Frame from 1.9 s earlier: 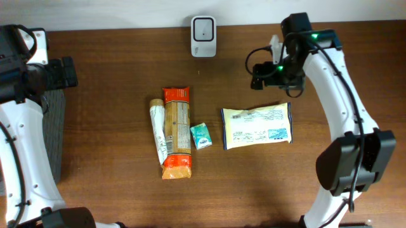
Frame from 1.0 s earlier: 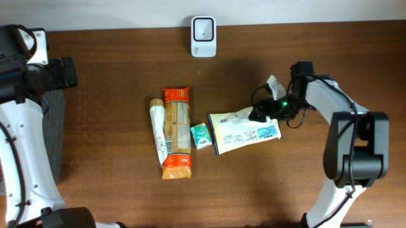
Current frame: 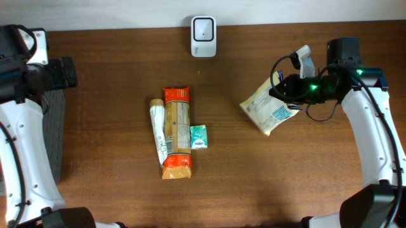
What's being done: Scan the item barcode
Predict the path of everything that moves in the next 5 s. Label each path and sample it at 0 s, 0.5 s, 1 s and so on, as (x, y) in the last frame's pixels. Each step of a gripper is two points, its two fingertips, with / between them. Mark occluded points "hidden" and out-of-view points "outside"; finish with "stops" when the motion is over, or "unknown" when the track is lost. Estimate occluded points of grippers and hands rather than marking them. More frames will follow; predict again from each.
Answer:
pale yellow snack bag: (270, 104) (265, 117) (261, 129) (256, 139) (254, 139) (252, 139) (250, 146) (248, 146) (246, 102) (245, 39) (235, 31)
robot's right gripper: (270, 92)/(270, 92) (265, 107)/(265, 107) (273, 109)/(297, 117) (262, 112)/(285, 132) (262, 132)/(268, 139) (250, 121)/(270, 126) (252, 129)/(269, 119) (258, 138)/(258, 138) (256, 84)/(256, 84) (264, 31)/(264, 32) (220, 23)/(220, 23)

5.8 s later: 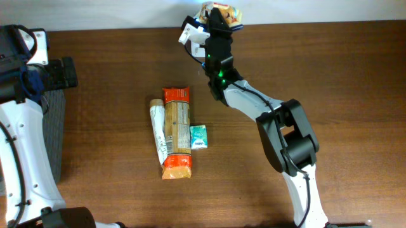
pale yellow snack bag: (219, 17) (217, 12) (219, 14) (227, 37) (262, 89) (305, 118) (314, 120) (322, 121) stops
small teal tissue pack: (199, 137) (199, 137) (199, 137) (199, 137) (199, 137) (199, 137) (199, 137) (199, 137) (199, 137) (204, 134) (219, 102)
robot's right gripper: (215, 10)/(215, 9) (214, 3)/(214, 3) (213, 6)/(213, 6) outside (281, 69)/(282, 69) (325, 103)/(325, 103) (308, 78)/(333, 92) (210, 113)/(229, 112) (200, 135)/(214, 136) (204, 141)/(204, 141) (224, 106)/(224, 106)

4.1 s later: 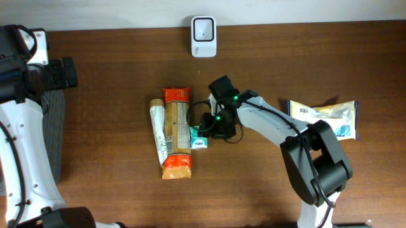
small teal tissue pack: (199, 137) (205, 133) (220, 98) (223, 79) (228, 40) (210, 22) (205, 20) hidden hidden hidden (276, 110)
robot's right gripper: (199, 136)/(210, 137) (209, 136)/(209, 136) (227, 103)/(227, 103) (254, 85)/(254, 85) (230, 43)/(230, 43) (212, 5)/(212, 5) (209, 19)/(209, 19) (206, 22)/(207, 22) (209, 23)/(209, 23) (248, 69)/(249, 69) (277, 113)/(279, 113)

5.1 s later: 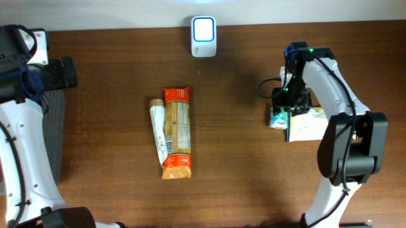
orange spaghetti packet: (177, 133) (177, 133) (177, 133) (172, 135) (198, 137) (215, 139) (213, 140) (216, 139) (219, 137) (222, 133) (219, 133)
robot's right gripper: (274, 115)/(290, 115) (230, 87)/(254, 89) (178, 121)/(197, 121) (174, 126)/(175, 126) (213, 118)/(214, 118) (188, 141)/(200, 134) (201, 128)/(219, 117) (217, 125)/(235, 120) (206, 133)/(208, 133) (229, 113)/(230, 113) (201, 136)/(217, 126)

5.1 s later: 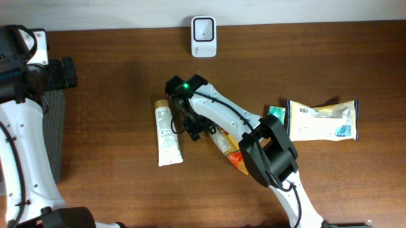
orange spaghetti packet: (219, 133) (220, 133) (223, 132) (220, 115) (224, 94) (241, 70) hidden (199, 11) (194, 18) (200, 34) (250, 93)
robot's right gripper: (201, 137)/(218, 126) (204, 128)/(227, 114) (217, 123)/(220, 122) (210, 116)/(212, 116) (208, 75)/(208, 76) (230, 57)/(231, 58) outside (186, 2)/outside (183, 13)/(184, 10) (181, 28)/(182, 25) (238, 82)/(242, 81)

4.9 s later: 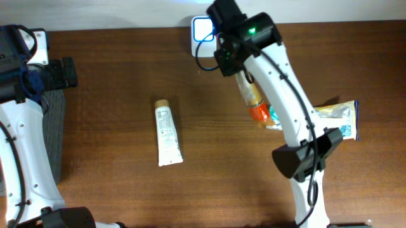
pale yellow snack bag: (322, 121) (322, 121) (343, 124) stops
small teal tissue pack: (275, 118) (277, 118) (300, 120) (300, 120) (300, 120) (300, 120) (300, 120) (300, 120) hidden (300, 120) (300, 120)
orange spaghetti packet: (246, 85) (264, 125) (286, 130) (286, 126) stops
white tube with gold cap: (167, 134) (167, 134) (167, 134) (167, 134) (163, 134) (156, 134) (162, 134) (184, 136) (185, 136) (186, 134) (190, 125)
robot's right gripper: (234, 66)/(238, 65) (260, 114)/(263, 114) (274, 96)/(287, 98) (172, 123)/(188, 119) (167, 133)/(174, 132) (151, 128)/(170, 124) (159, 129)/(166, 127) (184, 131)/(191, 126) (188, 134)/(201, 130) (184, 137)/(188, 138) (191, 111)/(192, 110)

